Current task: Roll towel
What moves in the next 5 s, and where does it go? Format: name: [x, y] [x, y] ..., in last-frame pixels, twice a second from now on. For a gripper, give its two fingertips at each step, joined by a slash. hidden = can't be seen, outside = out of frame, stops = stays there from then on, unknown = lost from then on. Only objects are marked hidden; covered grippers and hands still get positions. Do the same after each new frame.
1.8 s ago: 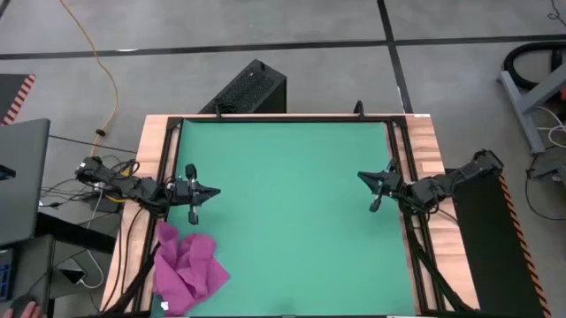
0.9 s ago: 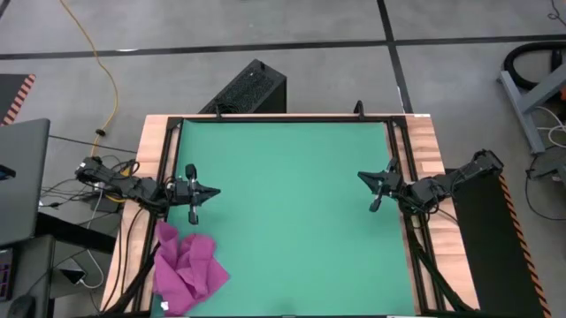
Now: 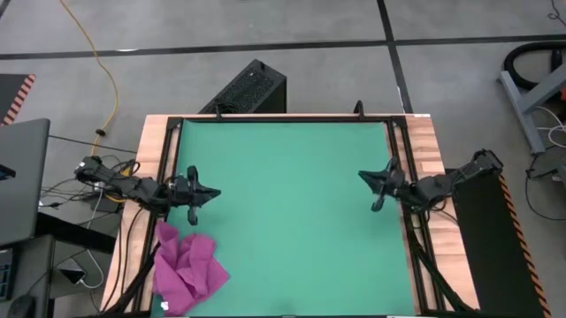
robot's left gripper: [220, 192]/[220, 192] [214, 200]/[213, 203] [225, 210]/[225, 215] [193, 214]/[197, 220] [187, 232]/[191, 238] [177, 232]/[180, 239] [190, 222]/[195, 229] [191, 219]/[196, 227] [164, 224]/[173, 237] [161, 230]/[168, 243] [171, 235]/[177, 246]
robot's right gripper: [358, 174]/[359, 172] [360, 172]/[360, 170] [357, 178]/[358, 174] [354, 191]/[355, 180] [353, 195]/[354, 184] stops

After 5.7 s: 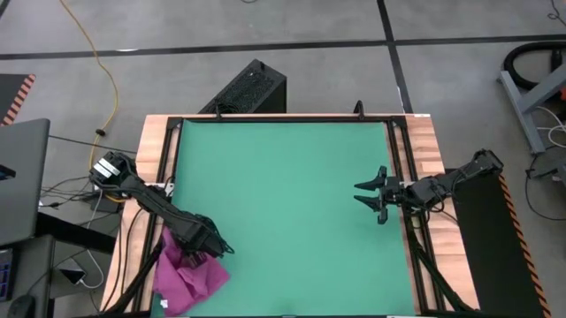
magenta towel: [187, 270] [199, 263] [236, 249] [259, 238] [263, 227] [272, 201] [273, 201] [280, 207] [292, 211] [300, 210] [296, 208]
robot's left gripper: [177, 242]/[180, 248] [190, 243]/[190, 243] [253, 211]/[253, 211] [270, 198]/[270, 198] [280, 179]/[280, 179] [282, 158]/[282, 158] [284, 163]/[284, 163] [275, 169]/[275, 169] [268, 191]/[268, 196] [276, 201]/[276, 208] [250, 226]/[250, 228]
robot's right gripper: [353, 197]/[354, 185] [353, 196]/[354, 185] [355, 193]/[355, 182] [344, 197]/[346, 184] [307, 212]/[310, 200] [288, 211]/[294, 200] [290, 192]/[294, 186] [298, 194]/[299, 193] [327, 190]/[327, 190] [340, 193]/[341, 192] [341, 191]/[341, 191]

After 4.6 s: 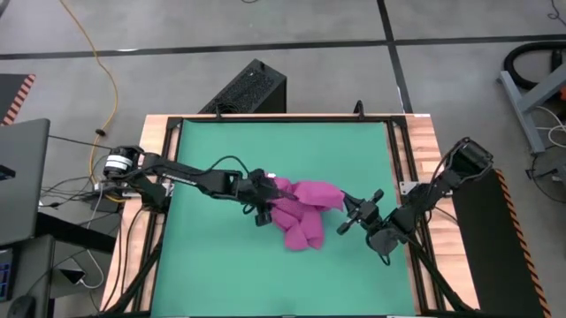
magenta towel: [301, 210] [294, 208] [293, 208] [292, 208] [292, 208] [291, 202] [290, 196] [283, 183] [280, 182] [274, 178] [276, 189]
robot's left gripper: [276, 198]/[278, 205] [240, 234]/[240, 235] [263, 195]/[263, 196] [268, 167]/[268, 179] [270, 171]/[268, 182] [268, 179]/[267, 180] [255, 172]/[255, 172] [233, 157]/[233, 157] [220, 150]/[220, 150] [215, 142]/[215, 142] [220, 168]/[220, 168]
robot's right gripper: [341, 193]/[341, 192] [340, 191]/[341, 191] [335, 192]/[336, 192] [333, 192]/[333, 192] [332, 194]/[332, 193] [331, 195]/[331, 195] [335, 184]/[336, 183] [340, 157]/[341, 157] [345, 147]/[345, 147] [348, 152]/[348, 151] [349, 179]/[350, 179]

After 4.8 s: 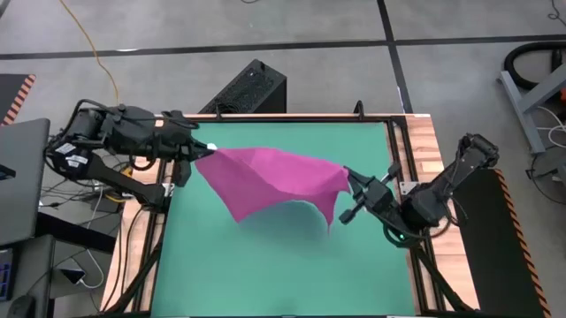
magenta towel: [273, 181] [279, 201] [278, 208] [284, 211] [291, 213] [290, 216] stops
robot's left gripper: [215, 150]/[215, 150] [211, 169]/[211, 169] [220, 151]/[220, 151] [239, 163]/[239, 163] [244, 185]/[244, 185] [243, 209]/[243, 209] [247, 226]/[247, 228] [247, 207]/[247, 218] [248, 175]/[248, 184] [246, 178]/[245, 186] [241, 181]/[240, 189]
robot's right gripper: [347, 168]/[347, 167] [352, 179]/[352, 178] [336, 164]/[337, 163] [340, 162]/[340, 162] [337, 181]/[337, 181] [340, 204]/[341, 204] [341, 213]/[342, 213] [341, 216]/[342, 215] stops

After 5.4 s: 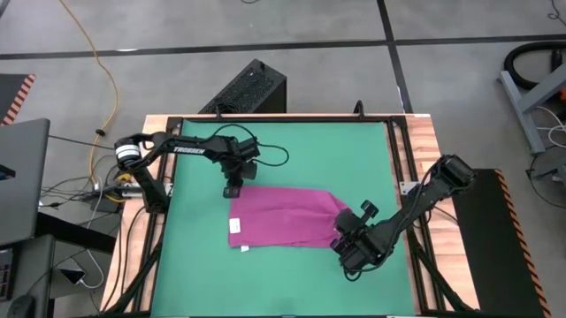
magenta towel: [288, 217] [287, 216] [286, 215] [285, 213] [282, 208] [280, 205] [280, 205] [280, 206] [280, 206] [289, 205] [294, 202]
robot's left gripper: [243, 186]/[243, 186] [236, 182]/[236, 182] [236, 185]/[236, 185] [231, 187]/[231, 187] [231, 185]/[231, 185] [249, 179]/[249, 179] [246, 176]/[246, 176] [249, 182]/[249, 182] [246, 180]/[246, 180] [242, 178]/[242, 178] [242, 177]/[242, 177]
robot's right gripper: [341, 218]/[342, 218] [342, 216]/[342, 215] [344, 228]/[350, 218] [343, 191]/[350, 182] [354, 201]/[358, 192] [346, 206]/[349, 197] [337, 210]/[339, 199] [332, 206]/[333, 196] [332, 200]/[332, 200] [344, 190]/[345, 189] [361, 179]/[365, 176]

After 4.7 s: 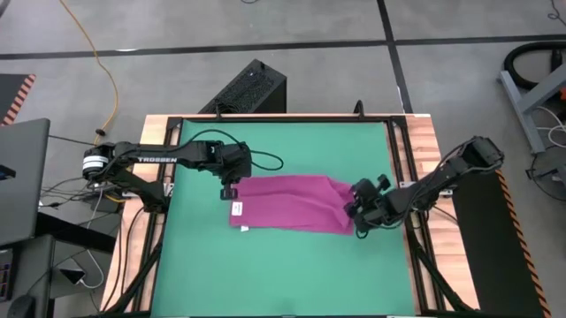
magenta towel: [293, 204] [294, 201] [294, 201] [294, 201] [294, 201] [294, 201] [294, 202] [298, 199] stops
robot's left gripper: [242, 177]/[242, 177] [242, 177]/[242, 177] [242, 177]/[242, 177] [242, 177]/[242, 177] [242, 178]/[242, 178] [242, 178]/[242, 178] [240, 179]/[240, 179] [236, 174]/[236, 174] [251, 165]/[251, 168] [250, 165]/[250, 176] [247, 173]/[247, 174]
robot's right gripper: [351, 186]/[353, 185] [356, 186]/[359, 182] [346, 189]/[348, 184] [342, 186]/[343, 181] [343, 187]/[345, 179] [344, 185]/[344, 185] [346, 178]/[346, 178] [351, 170]/[351, 170] [349, 172]/[349, 172] stops

